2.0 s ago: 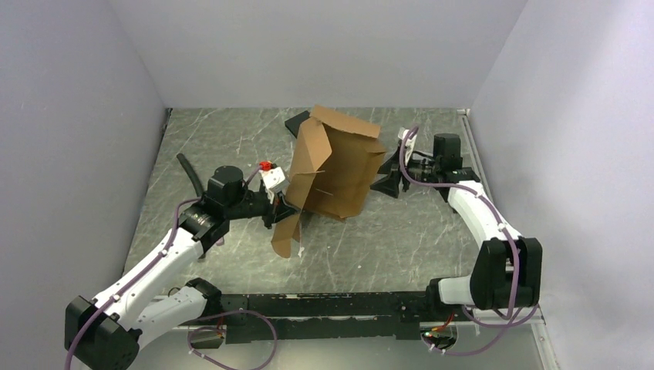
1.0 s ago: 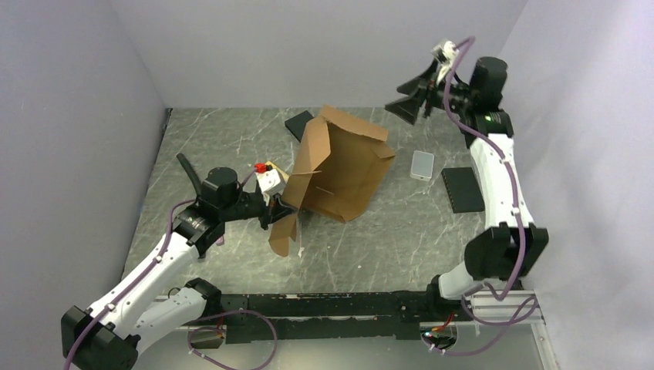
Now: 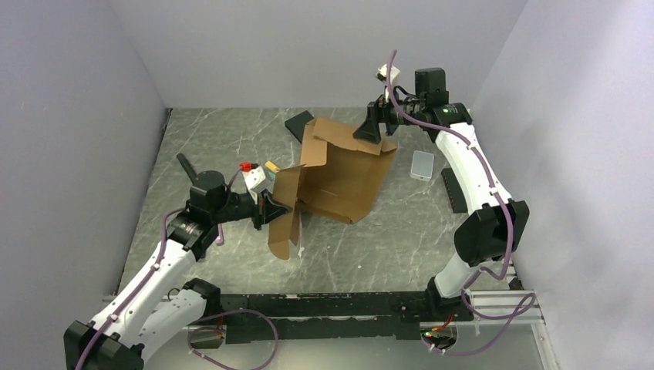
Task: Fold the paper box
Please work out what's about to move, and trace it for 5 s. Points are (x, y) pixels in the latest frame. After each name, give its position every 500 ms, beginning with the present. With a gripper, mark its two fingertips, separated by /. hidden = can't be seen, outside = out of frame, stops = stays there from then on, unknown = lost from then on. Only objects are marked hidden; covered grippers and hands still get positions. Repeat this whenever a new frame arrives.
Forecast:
robot's left gripper: (291, 208)/(291, 208) (294, 210)/(294, 210) (295, 209)/(295, 209) (296, 209)/(296, 209) (296, 211)/(296, 211) (298, 212)/(298, 212) (299, 204)/(299, 204) (297, 197)/(297, 197) (297, 194)/(297, 194) (298, 193)/(298, 193) (299, 189)/(299, 189)
robot's right gripper: (354, 134)/(367, 120) (359, 127)/(371, 119) (358, 117)/(369, 110) (358, 117)/(369, 112) (358, 115)/(369, 109) (355, 132)/(366, 120) (350, 130)/(361, 113) (364, 129)/(375, 105) (368, 167)/(373, 134) (366, 155)/(371, 128) (367, 133)/(369, 128)

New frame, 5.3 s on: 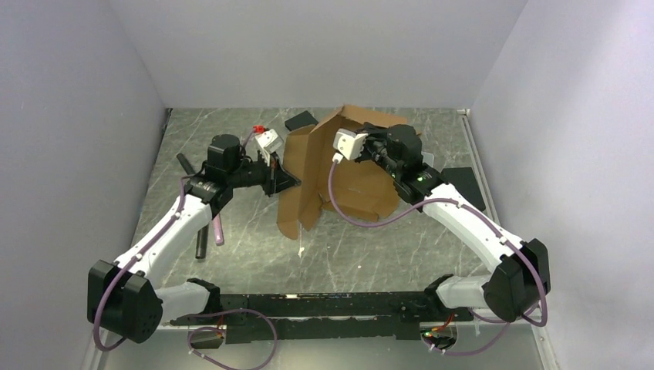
robot's right gripper: (363, 125)/(364, 123) (359, 135)/(359, 134) (391, 113)/(411, 89) (414, 144)/(433, 139) (406, 140)/(421, 136) (396, 148)/(410, 137) (393, 144)/(402, 138) (387, 139)/(394, 137) (382, 138)/(388, 139) (382, 138)/(386, 140) (384, 143)/(385, 144)

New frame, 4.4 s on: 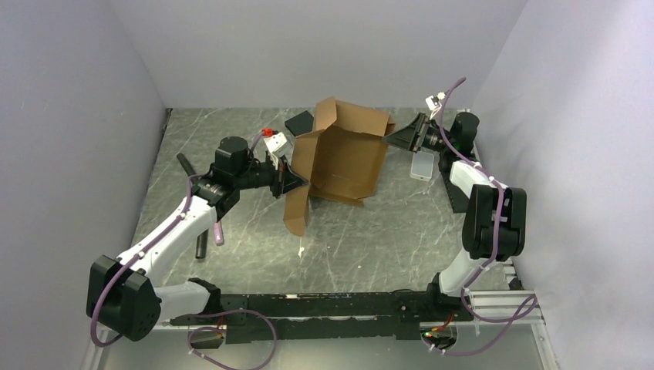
robot's right gripper: (382, 138)/(386, 140) (384, 142)/(385, 144) (385, 144)/(386, 145) (384, 138)/(386, 142) (372, 132)/(381, 137) (366, 133)/(379, 133) (369, 127)/(376, 127) (365, 121)/(373, 120) (363, 119)/(366, 118) (358, 129)/(369, 123) (355, 146)/(369, 130)

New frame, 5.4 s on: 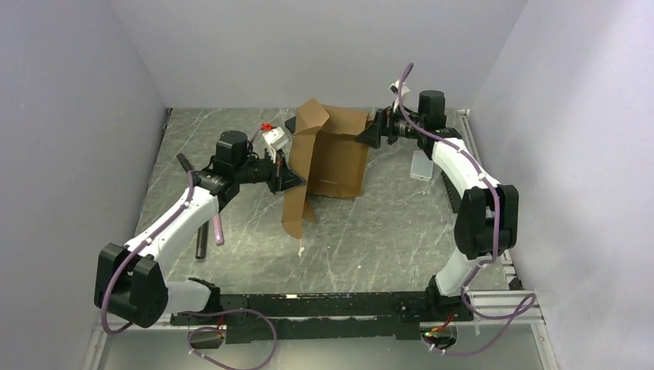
brown cardboard box: (326, 159) (325, 159) (323, 159) (322, 160) (320, 158) (317, 158) (314, 159) (313, 161) (322, 162) stops
robot's right gripper: (355, 138)/(368, 131) (351, 127)/(365, 127) (347, 129)/(359, 128) (351, 127)/(358, 126) (356, 124)/(357, 124) (355, 123)/(356, 123) (340, 129)/(352, 125) (336, 143)/(354, 132) (346, 144)/(363, 133) (363, 131)/(384, 128) (358, 127)/(377, 129)

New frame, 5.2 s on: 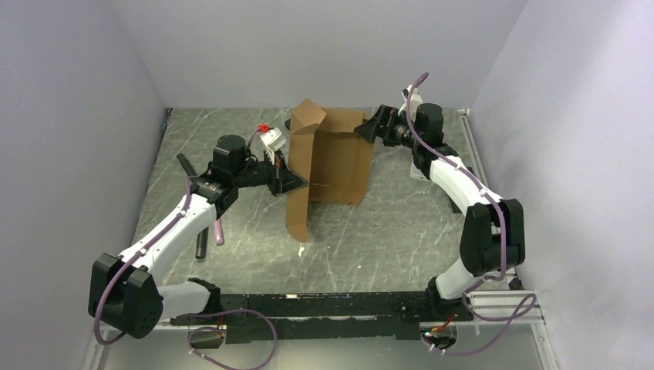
robot's right gripper: (355, 129)/(374, 131) (365, 117)/(387, 117) (363, 127)/(383, 129) (363, 130)/(383, 130) (377, 121)/(398, 123) (367, 127)/(384, 130) (360, 127)/(376, 128) (353, 126)/(368, 127) (350, 128)/(368, 127) (355, 128)/(372, 126) (363, 129)/(376, 125)

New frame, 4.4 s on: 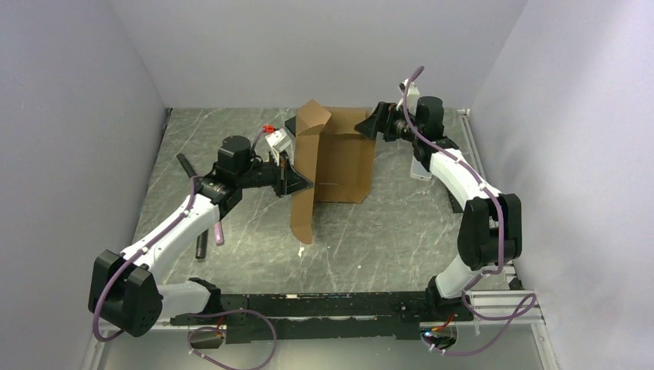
robot's right gripper: (355, 127)/(373, 126) (363, 128)/(377, 124) (368, 133)/(379, 127) (371, 135)/(379, 129) (370, 131)/(372, 130) (369, 127)/(369, 127) (363, 126)/(367, 126) (364, 127)/(364, 127) (360, 127)/(360, 127) (363, 124)/(364, 124) (368, 124)/(371, 124)

